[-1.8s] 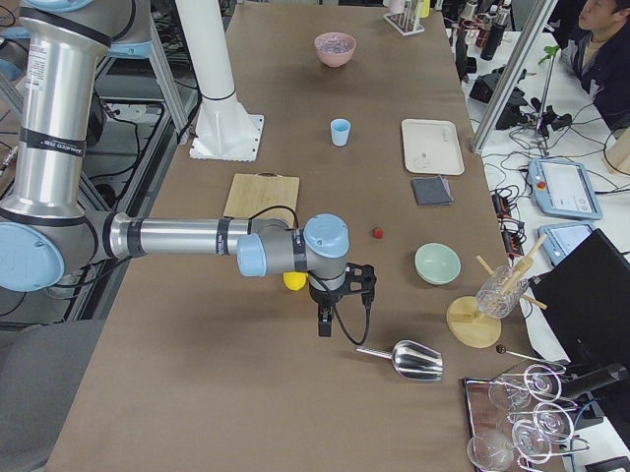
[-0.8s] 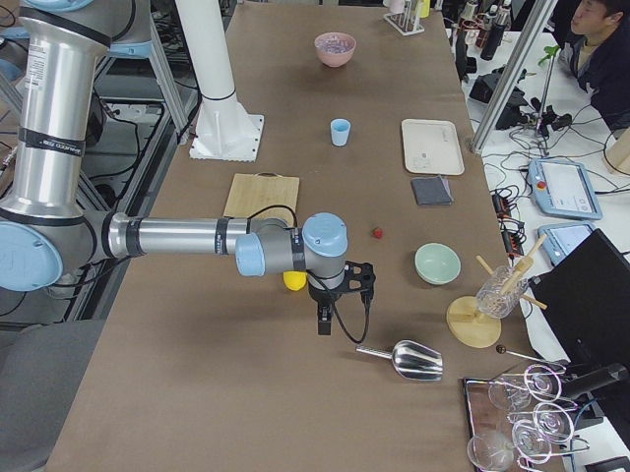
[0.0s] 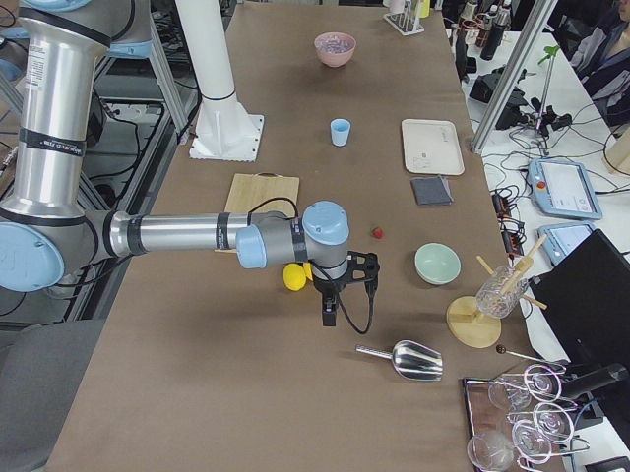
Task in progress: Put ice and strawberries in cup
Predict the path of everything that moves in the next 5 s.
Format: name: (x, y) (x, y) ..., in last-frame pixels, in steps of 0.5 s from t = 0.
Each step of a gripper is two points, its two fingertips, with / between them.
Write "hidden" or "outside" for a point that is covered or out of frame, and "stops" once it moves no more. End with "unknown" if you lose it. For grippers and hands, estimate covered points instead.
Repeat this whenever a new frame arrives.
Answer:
robot's left gripper: outside/(366, 5) outside/(372, 3) outside/(376, 5) outside/(382, 9) (390, 13)/(384, 21) (378, 17)/(373, 24) (352, 19)/(346, 27) (341, 36)/(334, 43) (335, 42)/(328, 50) (334, 47)/(331, 52) (337, 51)/(334, 56)
robot's right gripper: (332, 290)/(331, 322) (346, 276)/(341, 309) (348, 275)/(344, 309) (359, 253)/(360, 287) (371, 222)/(371, 253) (373, 199)/(372, 227) (370, 197)/(369, 224) stops

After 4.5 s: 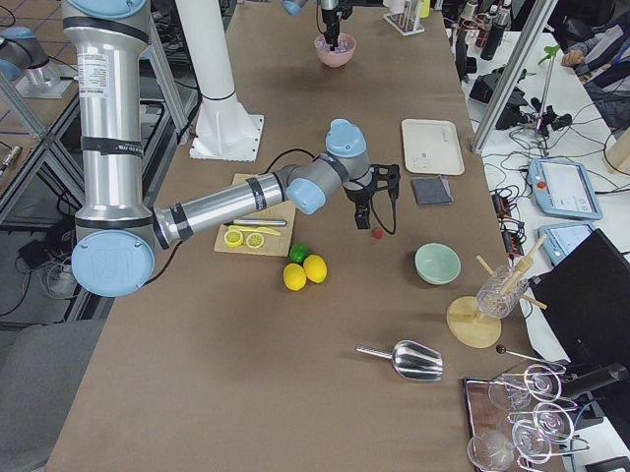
clear ice cube: (331, 49) (331, 49) (331, 49) (331, 49) (331, 49) (331, 49) (331, 49) (337, 47) (344, 44) (350, 54) (356, 67)
robot's left gripper: (335, 48)/(331, 52) (337, 51)/(334, 56) (337, 50)/(333, 55) (335, 48)/(331, 54) (333, 48)/(329, 54) (334, 51)/(331, 55) (333, 51)/(330, 55) (333, 51)/(330, 55) (340, 47)/(338, 49) (361, 43)/(360, 44) (369, 57)/(369, 58)

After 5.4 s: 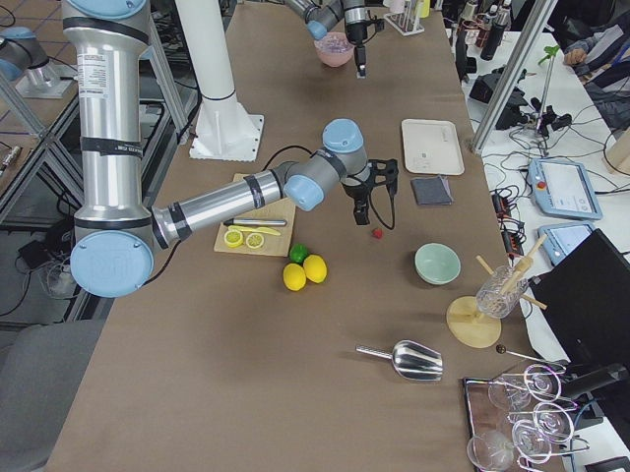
clear ice cube: (360, 77) (354, 89) (349, 102) (343, 115) hidden hidden hidden hidden hidden hidden hidden
robot's left gripper: (360, 81)/(361, 81) (345, 104)/(347, 104) (341, 117)/(343, 117) (342, 119)/(344, 120) (342, 114)/(345, 116) (357, 90)/(357, 94) (361, 60)/(357, 68) (356, 44)/(350, 53) (347, 40)/(341, 50) (339, 41)/(333, 48) (335, 48)/(331, 53)

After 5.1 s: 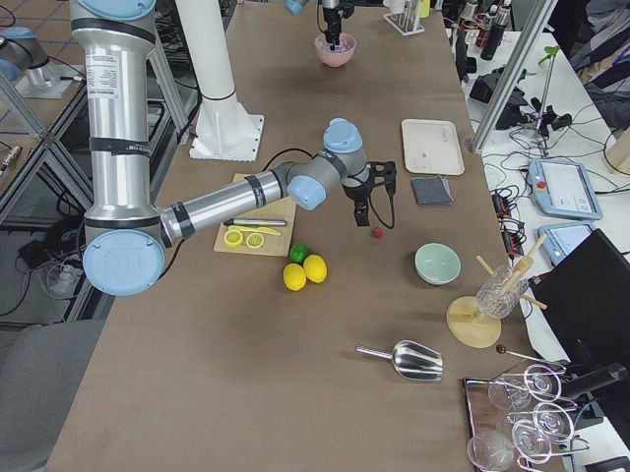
clear ice cube: (326, 48) (326, 48) (326, 48) (326, 49) (326, 49) (331, 48) (340, 46) (349, 44) (349, 60) (347, 79) (345, 98)
robot's left gripper: (335, 49)/(330, 53) (330, 49)/(326, 53) (328, 50)/(324, 53) (327, 51)/(323, 54) (327, 52)/(323, 55) (326, 53)/(324, 54) (326, 53)/(324, 54) (346, 46)/(345, 46) (365, 46)/(364, 47) (360, 72)/(360, 72) (348, 97)/(348, 98)

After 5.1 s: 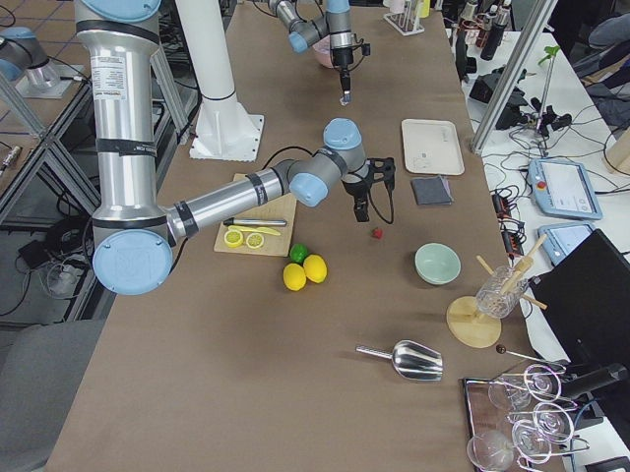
clear ice cube: (345, 101) (344, 108) (344, 115) hidden hidden hidden hidden hidden hidden hidden hidden
robot's left gripper: (347, 100)/(347, 101) (342, 112)/(342, 113) (345, 117)/(346, 118) (343, 115)/(345, 119) (347, 108)/(349, 113) (357, 68)/(354, 79) (369, 24)/(363, 36) outside/(357, 8) outside/(351, 1) stops
robot's right gripper: (366, 195)/(366, 220) (367, 195)/(367, 220) (367, 195)/(367, 220) (367, 195)/(367, 220) (368, 194)/(368, 219) (368, 195)/(367, 220) (367, 197)/(367, 221) (367, 197)/(367, 222) (371, 204)/(371, 227) (380, 215)/(379, 236) (379, 223)/(378, 244)

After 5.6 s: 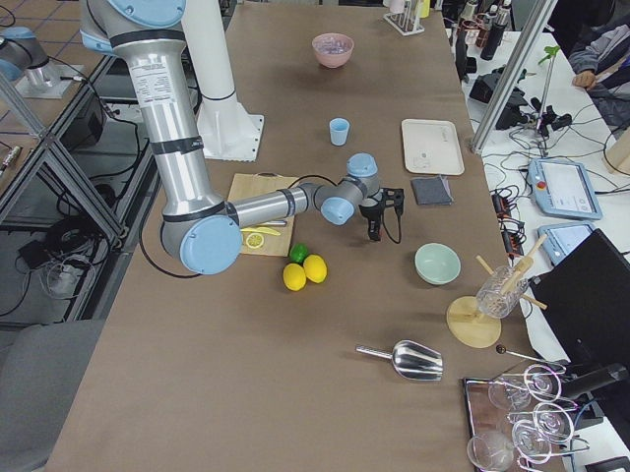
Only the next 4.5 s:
red strawberry: (377, 233) (378, 226) (376, 184) (363, 148) (347, 113) (343, 110) (341, 112) (341, 117) (341, 121) hidden
robot's left gripper: outside/(349, 3) outside/(349, 3) outside/(349, 4) outside/(348, 5) (353, 4)/(346, 8) (352, 5)/(345, 9) stops
robot's right gripper: (379, 225)/(378, 240) (379, 225)/(379, 232) (378, 179)/(377, 186) (366, 134)/(366, 141) (349, 109)/(349, 116) (344, 106)/(344, 113) (343, 109)/(343, 115) (344, 115)/(344, 121) stops

